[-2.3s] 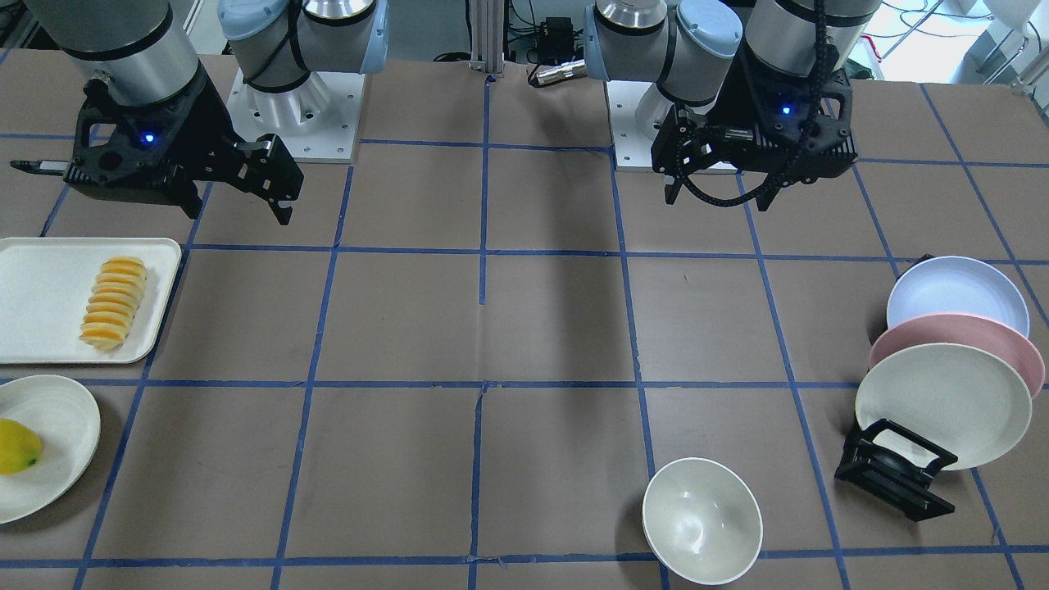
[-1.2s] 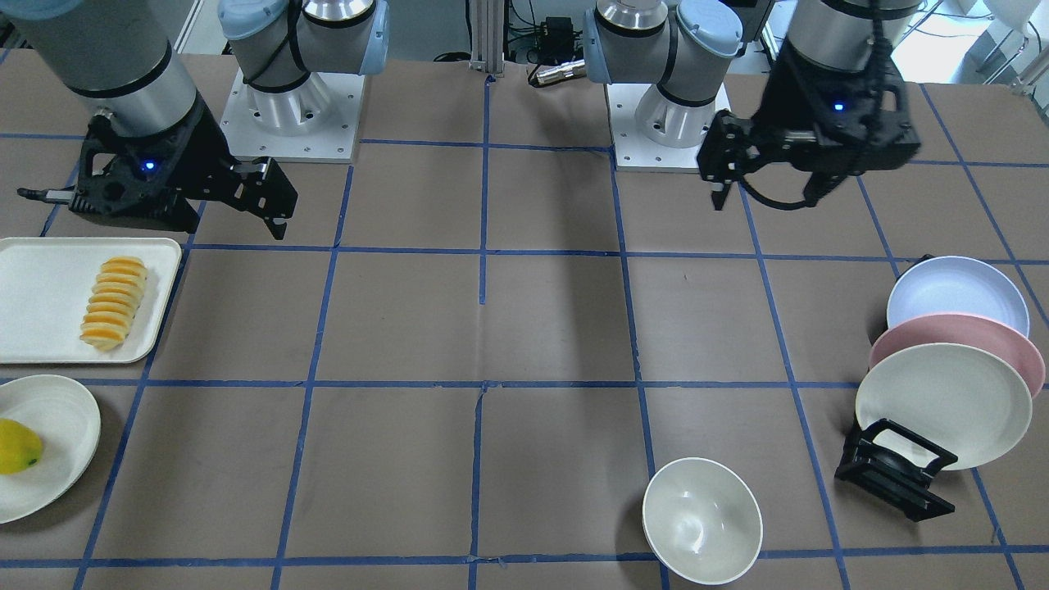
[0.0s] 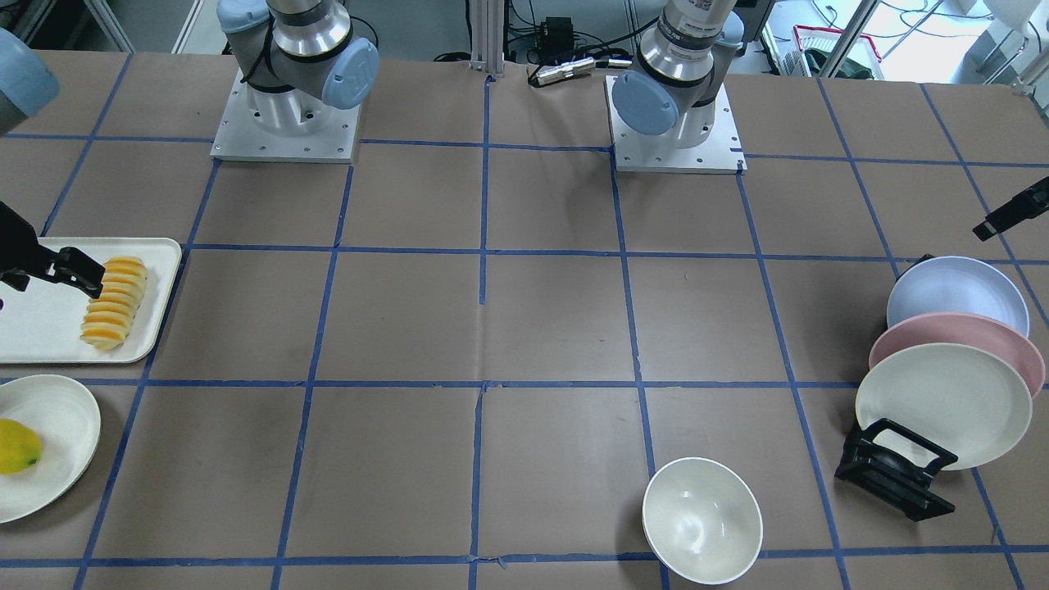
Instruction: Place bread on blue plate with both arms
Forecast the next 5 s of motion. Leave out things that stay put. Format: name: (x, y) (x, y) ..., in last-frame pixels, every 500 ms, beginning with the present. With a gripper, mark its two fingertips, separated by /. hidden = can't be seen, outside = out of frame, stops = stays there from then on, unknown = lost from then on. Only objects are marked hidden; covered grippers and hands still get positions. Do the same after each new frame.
ridged yellow bread loaf: (113, 302) (113, 302) (113, 302) (110, 301) (104, 300) (99, 298) (107, 288) (121, 278) (183, 274) (245, 269) (307, 284)
blue plate: (957, 306) (957, 306) (957, 306) (957, 304) (956, 300) (956, 296) (956, 266) (939, 243) (783, 282) (628, 321) (545, 340)
robot's left gripper: (1023, 212)/(980, 235) (1021, 248)/(981, 273) (1015, 256)/(977, 279) (1000, 267)/(984, 277) (1006, 275)/(1005, 275) (1010, 277)/(1010, 277) (1037, 267)/(1037, 267) (1019, 208)/(1019, 208) (909, 211)/(909, 211) (697, 298)/(697, 298) (580, 344)/(580, 344)
robot's right gripper: (96, 292)/(28, 285) (112, 303)/(50, 301) (126, 307)/(67, 306) (132, 307)/(78, 306) (121, 308)/(99, 308) (94, 302)/(85, 302) (71, 291)/(63, 290) (126, 287)/(119, 286) (198, 288)/(191, 287) (251, 272)/(243, 272) (295, 277)/(288, 277)

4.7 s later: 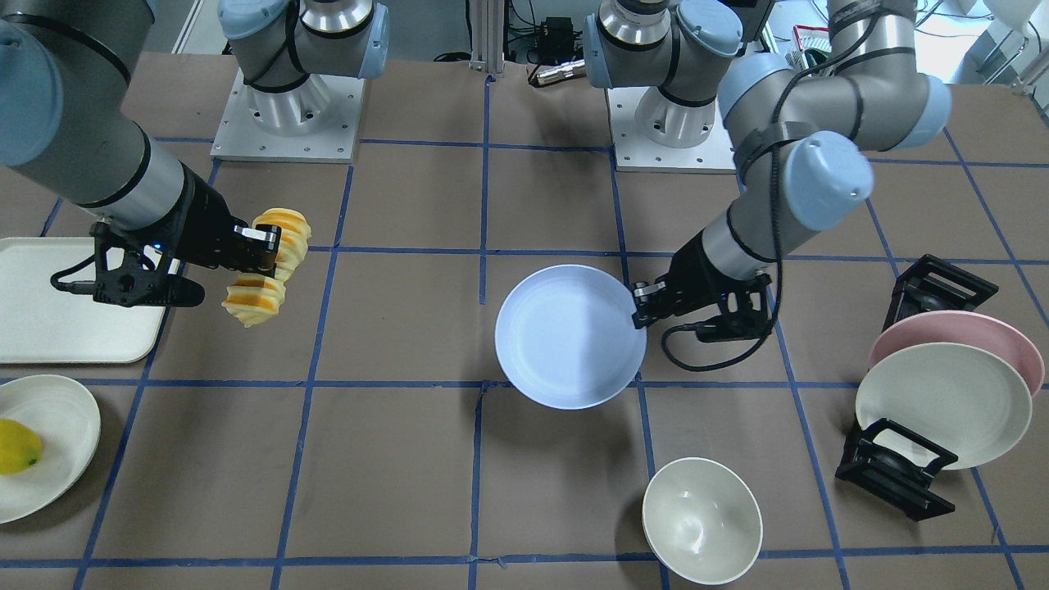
ridged yellow bread loaf: (269, 267) (331, 294) (392, 322) (443, 343) (460, 344) (477, 346) stops
blue plate: (569, 336) (531, 342) (494, 348) (465, 352) stops
robot's left gripper: (641, 321)/(641, 321) (554, 348)/(554, 348) (548, 353)/(535, 353) (641, 336)/(582, 337) (720, 248)/(644, 245) (745, 210)/(664, 204) (738, 222)/(658, 216) stops
robot's right gripper: (270, 273)/(262, 273) (318, 285)/(310, 286) (394, 317)/(386, 317) (451, 352)/(444, 352) (479, 360)/(472, 360) (476, 350)/(470, 350) (480, 344)/(469, 344) (495, 342)/(439, 342) (454, 328)/(390, 323) (330, 285)/(257, 275) (285, 224)/(209, 214)

